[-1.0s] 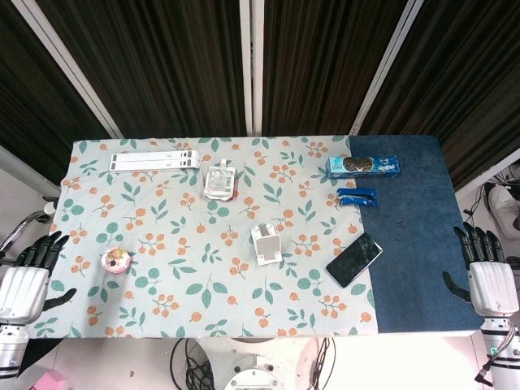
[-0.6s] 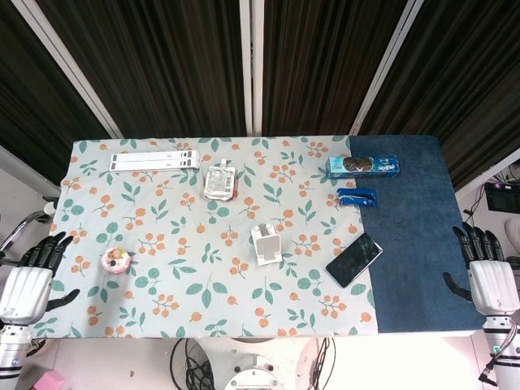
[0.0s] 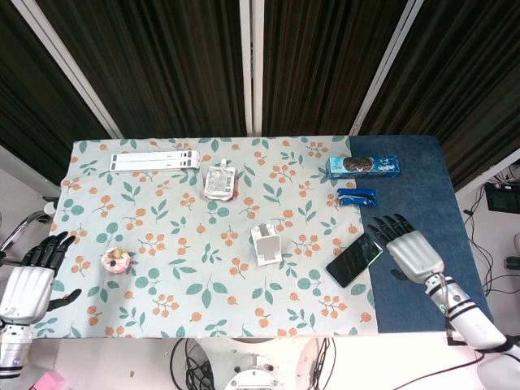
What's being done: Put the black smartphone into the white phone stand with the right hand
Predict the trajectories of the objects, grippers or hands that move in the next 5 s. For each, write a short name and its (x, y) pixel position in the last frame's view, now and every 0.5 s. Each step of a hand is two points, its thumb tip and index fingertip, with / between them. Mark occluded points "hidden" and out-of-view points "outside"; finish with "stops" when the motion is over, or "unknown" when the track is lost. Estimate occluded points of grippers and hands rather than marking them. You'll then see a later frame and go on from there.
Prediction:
black smartphone: (354, 260) (354, 260) (354, 260) (354, 260) (355, 260) (356, 261) (354, 257) (347, 238) (316, 219) (290, 222) (274, 231)
left robot hand: (81, 291)/(76, 236) (78, 292)/(71, 238) (78, 292)/(71, 238) (76, 293)/(70, 239) (76, 293)/(70, 238) (75, 293)/(68, 239) (74, 294)/(66, 240) (72, 294)/(63, 240) (69, 294)/(59, 241) (66, 294)/(54, 241) (60, 297)/(46, 242)
right robot hand: (392, 271)/(367, 225) (366, 269)/(335, 228) (370, 271)/(339, 231) (370, 271)/(341, 234) (371, 272)/(345, 240) (372, 272)/(349, 241) (370, 269)/(349, 238) (364, 249)/(345, 216) (330, 231)/(300, 213) (307, 220)/(270, 221) (292, 225)/(253, 227)

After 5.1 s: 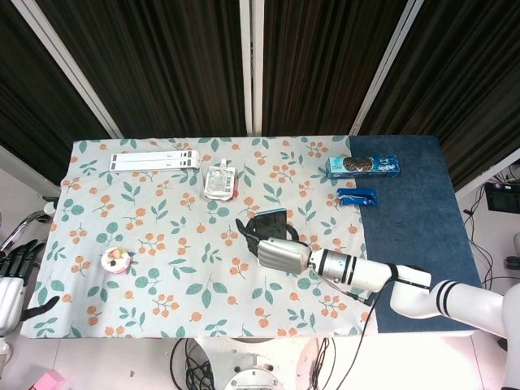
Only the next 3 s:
right robot hand: (288, 227)/(250, 227) (285, 237)/(248, 237) (288, 237)/(251, 237) (288, 237)/(252, 237) (287, 236)/(251, 235) (286, 235)/(250, 232) (288, 233)/(239, 235)

